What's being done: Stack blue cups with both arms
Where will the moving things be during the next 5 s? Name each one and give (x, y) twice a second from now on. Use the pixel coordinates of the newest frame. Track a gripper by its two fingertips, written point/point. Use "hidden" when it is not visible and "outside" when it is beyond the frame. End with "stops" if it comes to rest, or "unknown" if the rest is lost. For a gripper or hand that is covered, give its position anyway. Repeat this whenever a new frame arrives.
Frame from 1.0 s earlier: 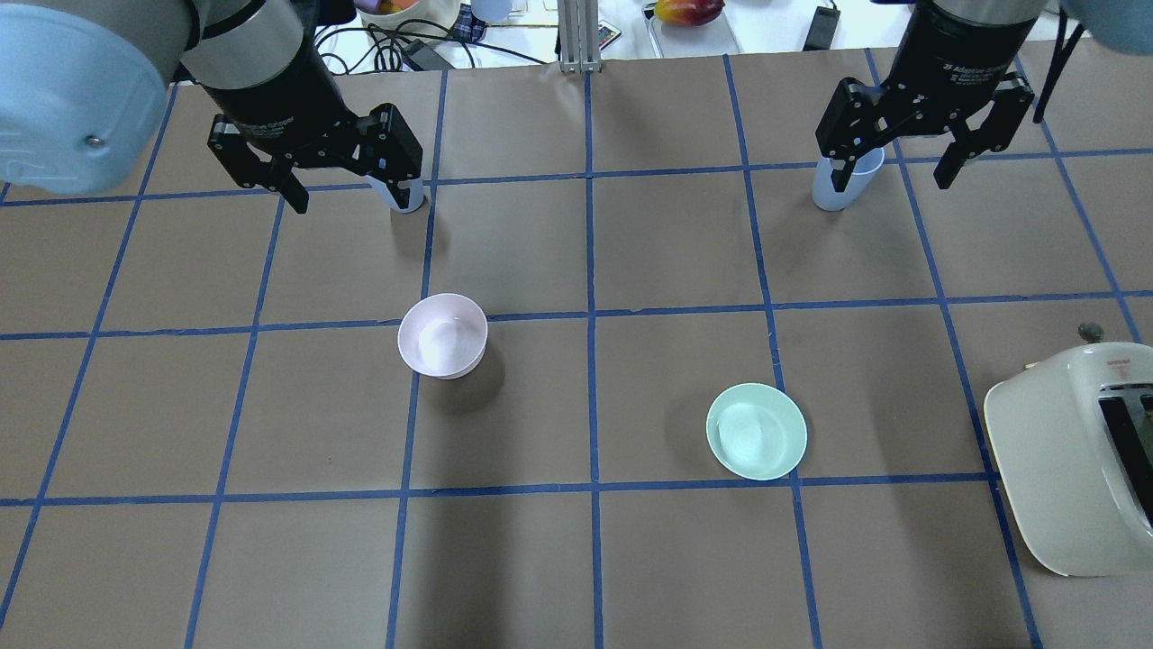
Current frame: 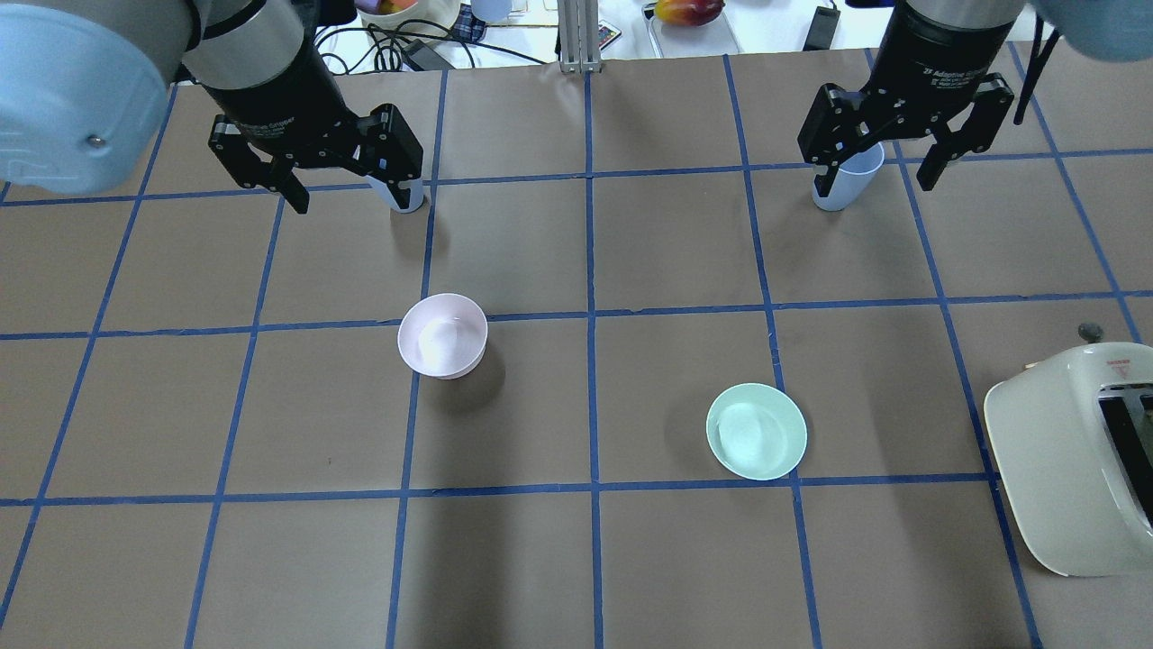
blue cup: (393, 173) (393, 173) (393, 173) (393, 173) (394, 171) (398, 165) (429, 164) (514, 177) (546, 196) (577, 214) (582, 216)
robot's left gripper: (311, 206)/(403, 201) (312, 202)/(404, 196) (339, 170)/(423, 165) (379, 146)/(447, 153) (401, 147)/(459, 158) (403, 160)/(446, 169) (434, 151)/(437, 152) (543, 168)/(547, 168) (589, 192)/(592, 192) (588, 196)/(612, 194) (517, 165)/(587, 154)
robot's right gripper: (822, 191)/(916, 186) (817, 192)/(910, 188) (816, 192)/(910, 188) (818, 190)/(911, 186) (826, 146)/(911, 143) (862, 113)/(938, 111) (854, 119)/(923, 114) (861, 138)/(926, 134) (860, 143)/(923, 140) (855, 153)/(913, 151) (868, 170)/(886, 169)

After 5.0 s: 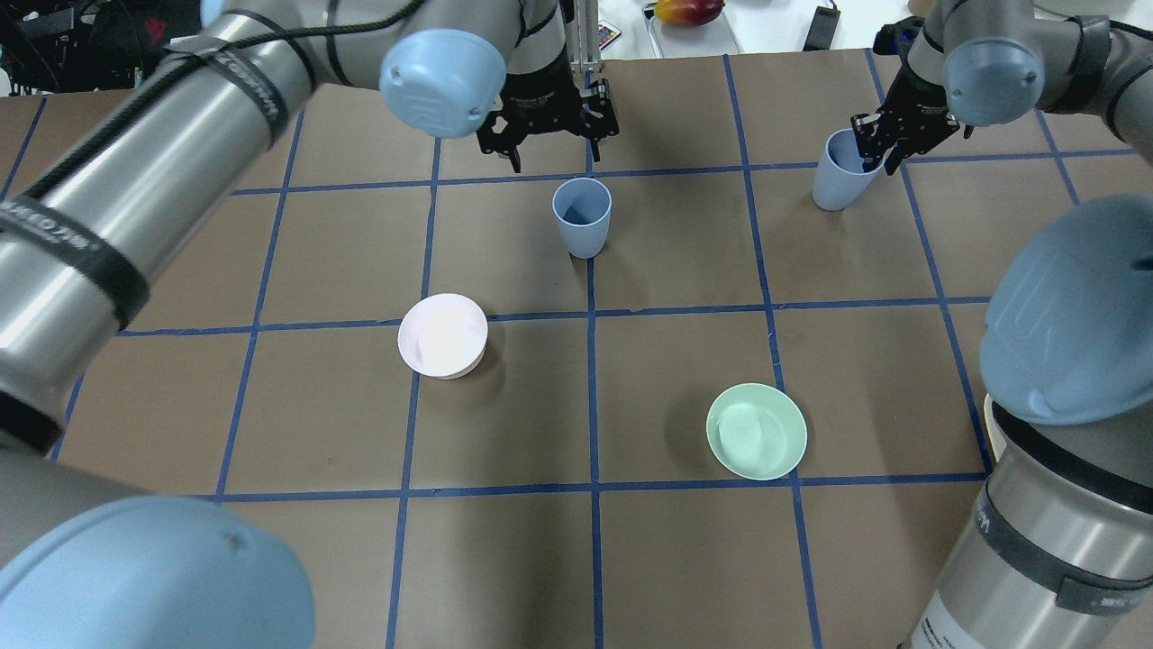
blue cup: (847, 169) (852, 158) (763, 128) (685, 138) (617, 164) (577, 178) (578, 178) (585, 191) stops
robot's left gripper: (517, 165)/(587, 154) (420, 196)/(507, 178) (345, 233)/(436, 222) (271, 201)/(366, 193) (263, 199)/(359, 190) stops
robot's right gripper: (868, 170)/(886, 169) (876, 162)/(879, 162) (804, 126)/(808, 126) (668, 143)/(672, 143) (613, 178)/(617, 179) (607, 187)/(610, 188) (606, 187)/(610, 188) (591, 174)/(624, 182) (613, 143)/(683, 155) (717, 139)/(797, 138) (815, 180)/(903, 178)

